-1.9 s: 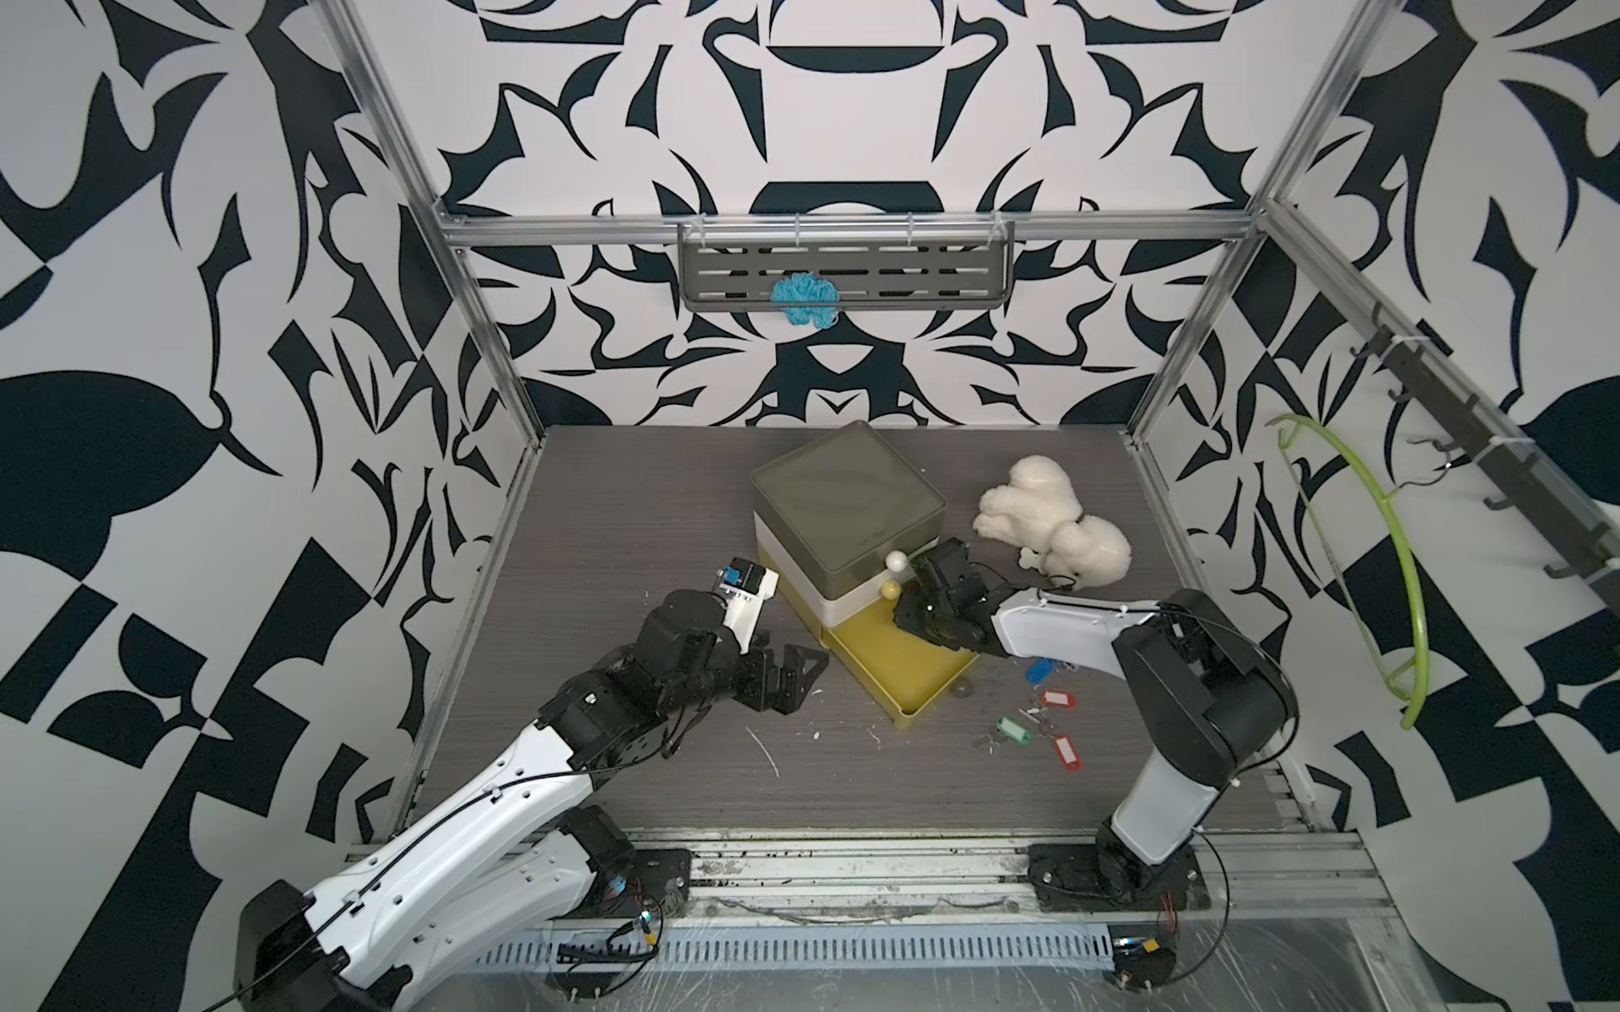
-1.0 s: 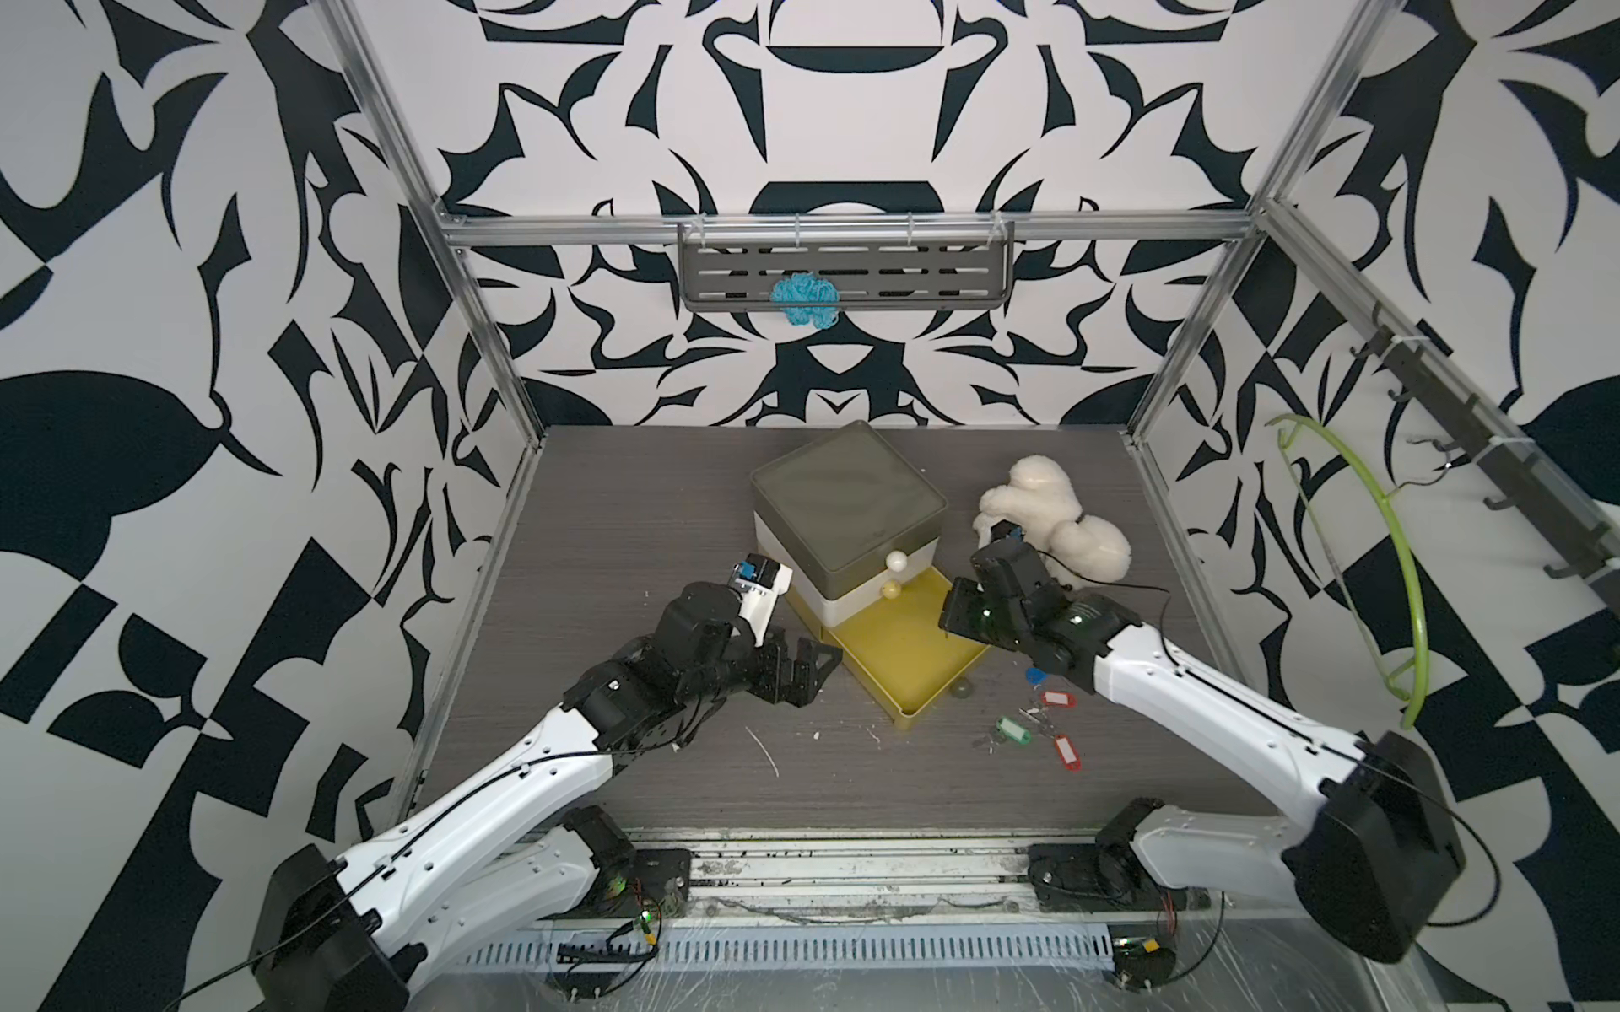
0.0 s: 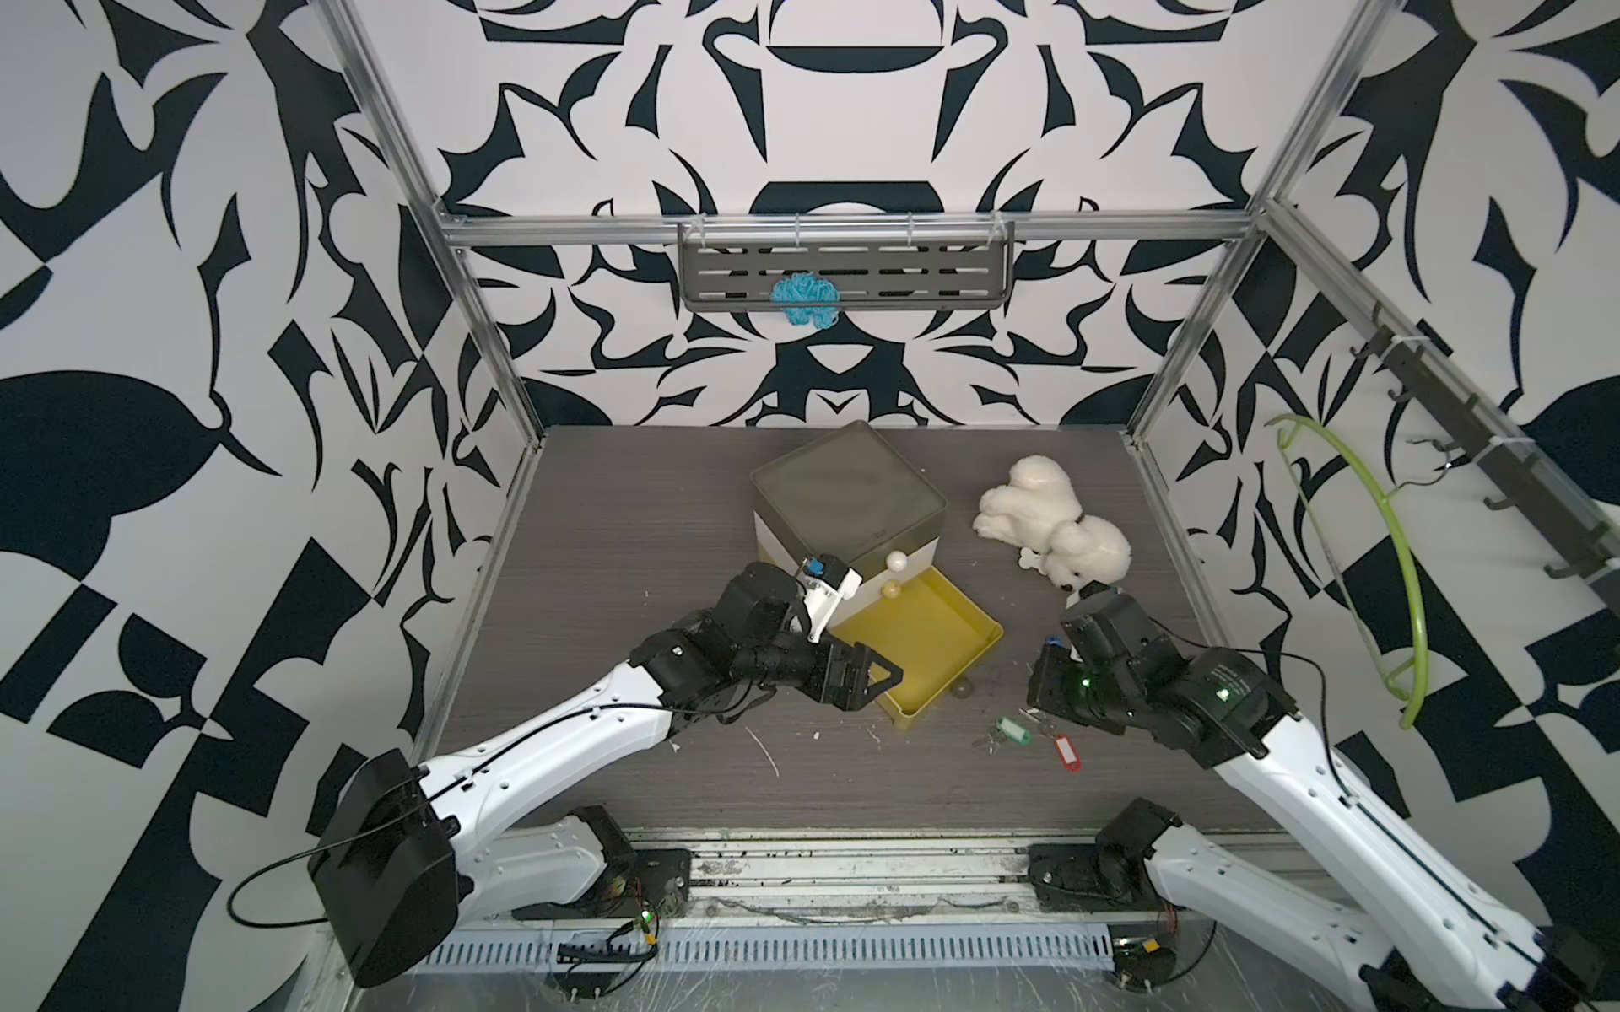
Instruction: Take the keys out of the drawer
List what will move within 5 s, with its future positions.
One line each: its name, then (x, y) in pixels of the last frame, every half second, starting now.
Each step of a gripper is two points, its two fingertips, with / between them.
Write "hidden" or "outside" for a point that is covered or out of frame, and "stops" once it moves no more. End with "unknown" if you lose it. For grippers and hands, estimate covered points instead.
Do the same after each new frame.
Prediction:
left gripper: (901, 670)/(876, 698) (919, 696)/(888, 721) (919, 698)/(888, 724) (916, 701)/(883, 726) (911, 703)/(876, 729) (909, 703)/(873, 731) (906, 703)/(873, 731) (876, 627)/(848, 663) (876, 544)/(852, 572) (886, 529)/(861, 552) (883, 527)/(858, 549)
right gripper: (1030, 693)/(1035, 703) (1028, 731)/(1035, 739) (1025, 756)/(1033, 764) (1007, 751)/(1015, 759) (985, 744)/(992, 751) (985, 744)/(995, 754) (990, 736)/(1002, 762) (977, 701)/(990, 726) (991, 682)/(1009, 710) (990, 679)/(1008, 706) (980, 673)/(1001, 701)

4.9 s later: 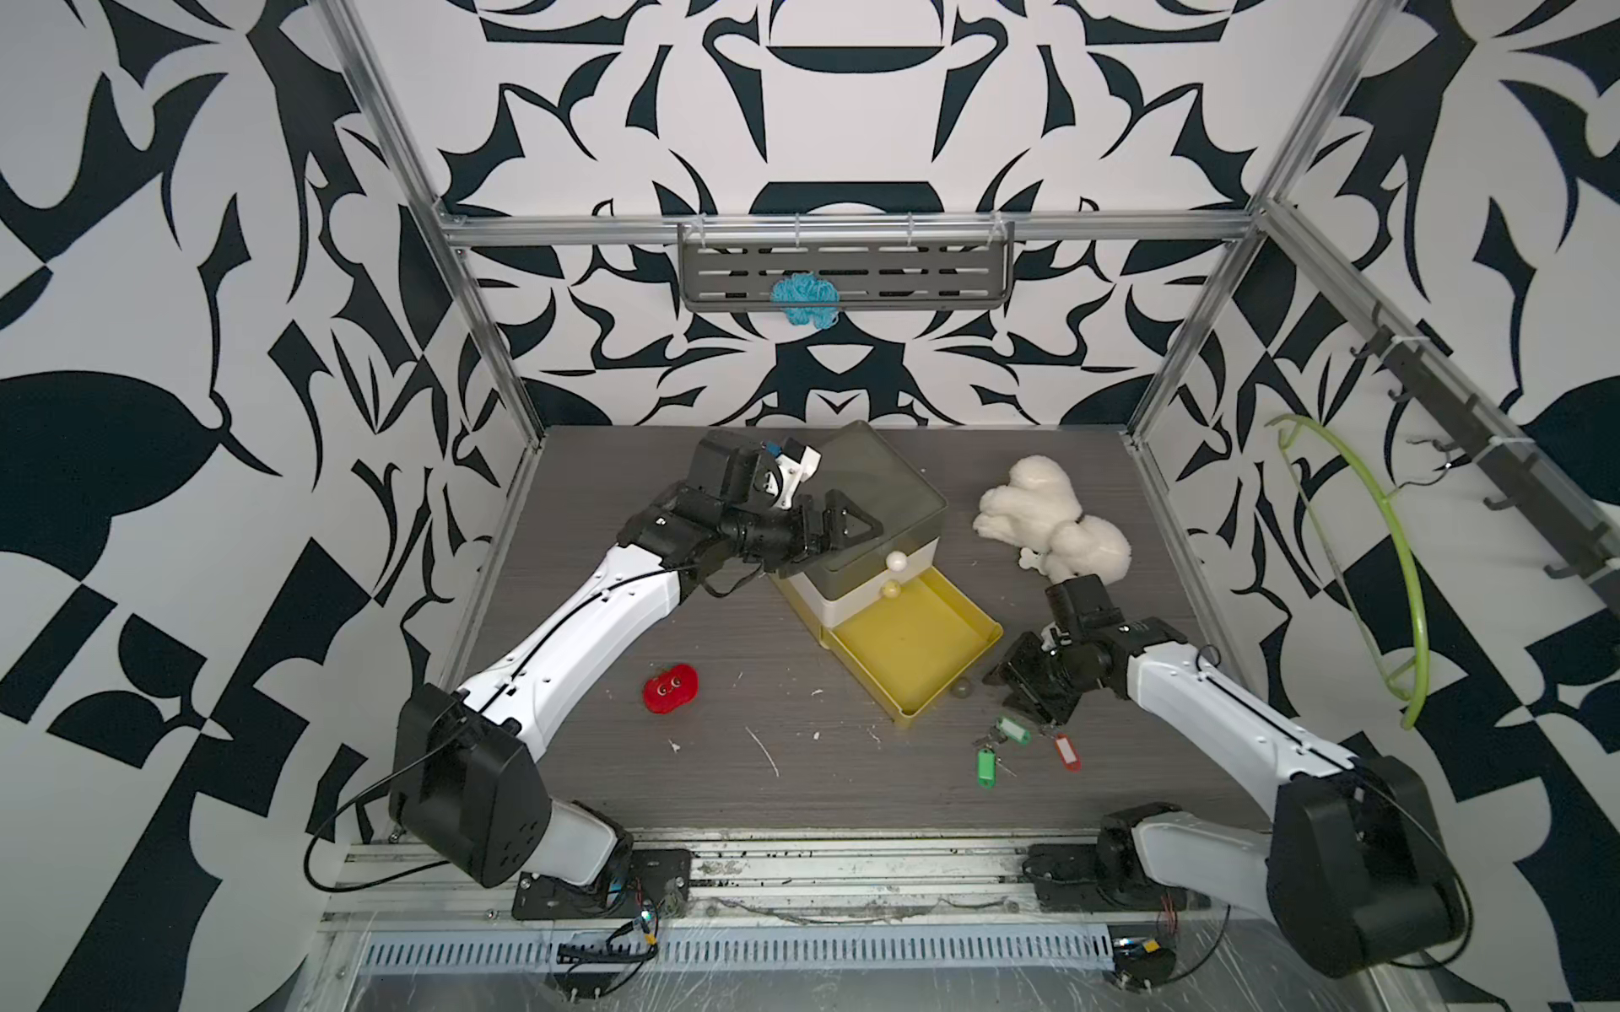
yellow drawer: (911, 638) (909, 635) (904, 627) (883, 612) (856, 584) (845, 574) stops
left gripper: (883, 526)/(858, 549) (883, 528)/(858, 551) (883, 531)/(858, 552) (883, 529)/(858, 552) (876, 526)/(848, 546) (873, 526)/(848, 546) (868, 524)/(843, 546) (802, 536)/(787, 574) (728, 596)/(724, 643) (672, 629)/(678, 684) (661, 617)/(670, 667)
right gripper: (982, 676)/(1002, 703) (973, 664)/(993, 690) (967, 655)/(987, 683) (944, 635)/(964, 665) (919, 607)/(934, 632) (904, 595)/(919, 622) (911, 607)/(929, 632) (975, 600)/(992, 625) (1027, 603)/(1036, 647) (1043, 604)/(1047, 654) (1045, 595)/(1047, 641)

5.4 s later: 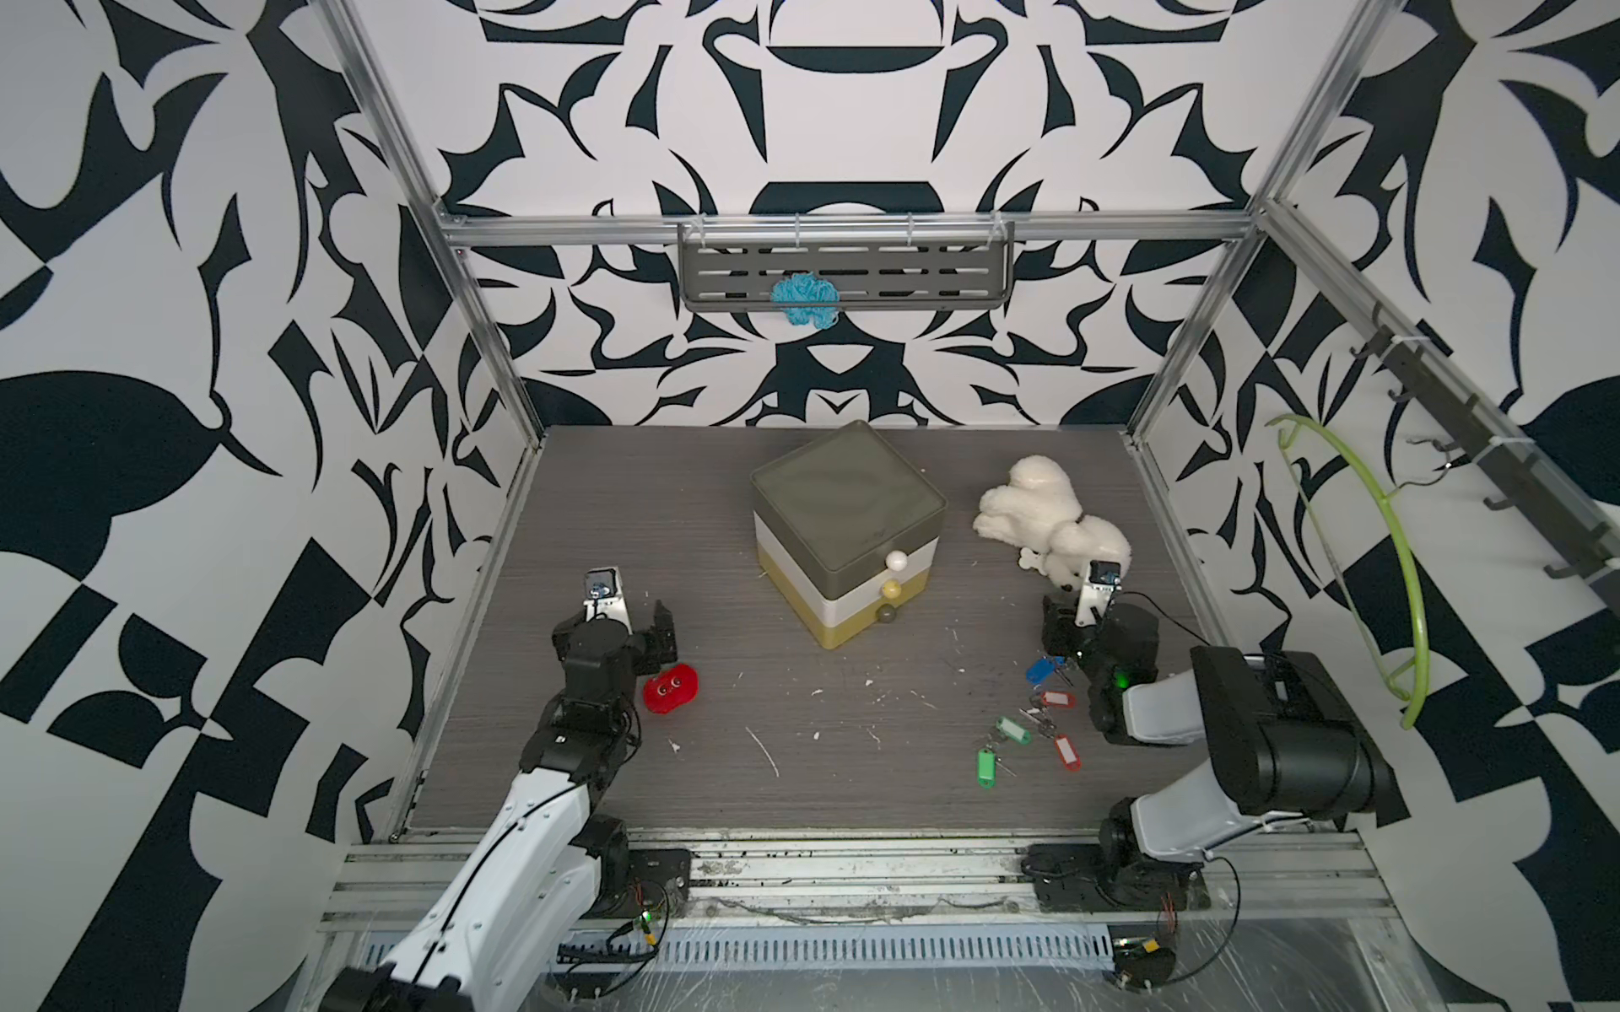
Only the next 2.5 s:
left gripper: (658, 602)/(668, 645) (678, 579)/(686, 617) (651, 572)/(658, 615) (660, 565)/(665, 608) stops
right gripper: (1045, 595)/(1045, 640) (1035, 582)/(1035, 622) (1033, 582)/(1033, 622) (1025, 578)/(1024, 621) stops

